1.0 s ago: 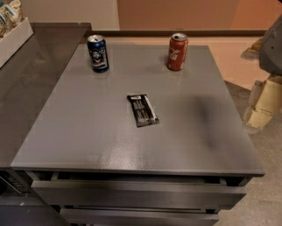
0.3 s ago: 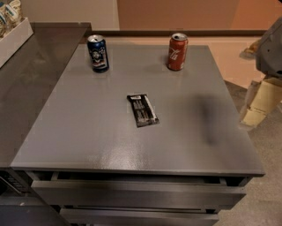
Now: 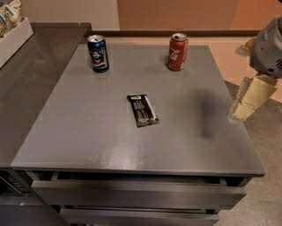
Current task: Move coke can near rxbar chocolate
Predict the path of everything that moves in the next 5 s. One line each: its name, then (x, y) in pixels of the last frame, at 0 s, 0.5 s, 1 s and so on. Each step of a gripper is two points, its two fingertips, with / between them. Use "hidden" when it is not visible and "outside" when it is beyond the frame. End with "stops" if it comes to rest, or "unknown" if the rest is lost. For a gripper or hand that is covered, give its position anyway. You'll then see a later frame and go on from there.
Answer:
red coke can: (177, 52) (177, 52) (177, 52) (177, 52) (177, 52) (177, 52) (177, 52) (177, 52) (175, 53) (175, 55) (173, 58)
robot gripper: (233, 120)/(237, 51) (219, 103)/(232, 43) (208, 87)/(229, 35) (196, 75)/(222, 35) (186, 69)/(211, 36) (177, 65)/(198, 38) (168, 61)/(184, 39) (164, 59)/(178, 39) (166, 53)/(171, 45) (166, 54)/(171, 46) (165, 57)/(169, 48)

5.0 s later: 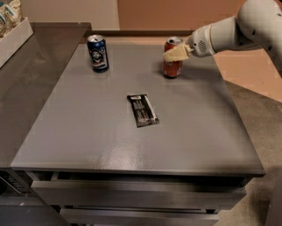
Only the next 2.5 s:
red coke can: (173, 58) (166, 63) (160, 67) (154, 72) (153, 74) (152, 75)
robot gripper: (165, 57)/(169, 48) (158, 63)/(163, 51) (152, 69)/(157, 55) (147, 74)/(152, 59) (145, 77)/(151, 60) (144, 79)/(151, 60)

